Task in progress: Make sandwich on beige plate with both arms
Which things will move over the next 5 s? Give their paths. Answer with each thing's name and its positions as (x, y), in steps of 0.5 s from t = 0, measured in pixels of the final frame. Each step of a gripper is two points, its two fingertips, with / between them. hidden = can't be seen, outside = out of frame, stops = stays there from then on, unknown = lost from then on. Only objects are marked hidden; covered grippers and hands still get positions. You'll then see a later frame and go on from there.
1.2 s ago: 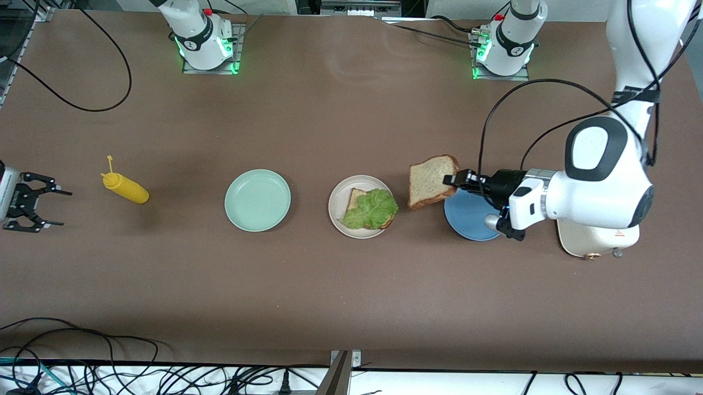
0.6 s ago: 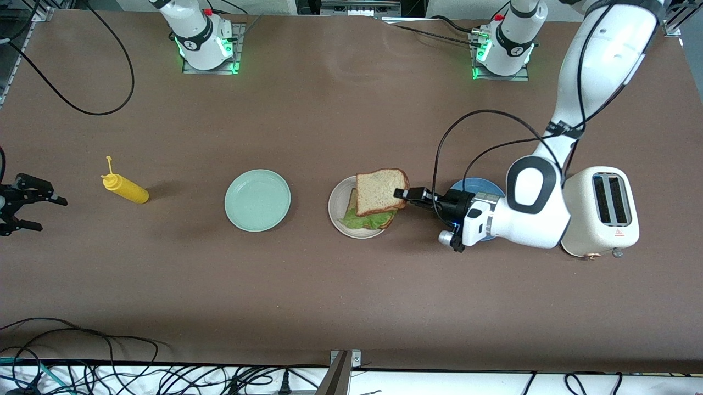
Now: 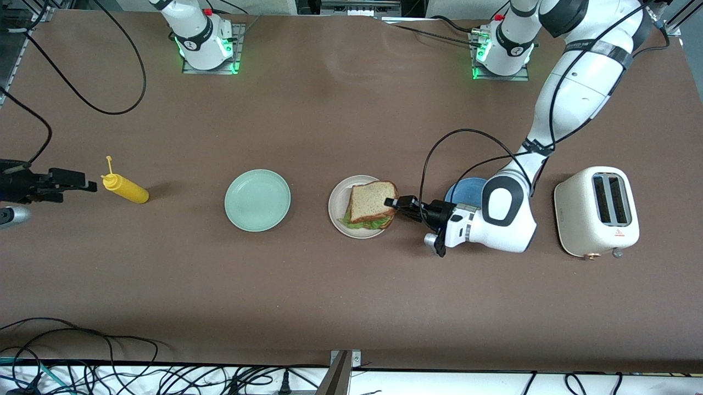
robot's left gripper: (385, 201)/(386, 203) (382, 201)/(387, 209) (394, 205)/(408, 219) (440, 201)/(464, 217) (493, 181)/(529, 193) (567, 147)/(611, 153) (564, 131)/(610, 134) (569, 130)/(614, 132) stops
robot's right gripper: (64, 198)/(95, 188) (76, 183)/(114, 176) (78, 175)/(116, 171) (71, 173)/(109, 172) (71, 172)/(109, 172) (71, 171)/(105, 176) (60, 172)/(97, 177) (55, 173)/(93, 179) stops

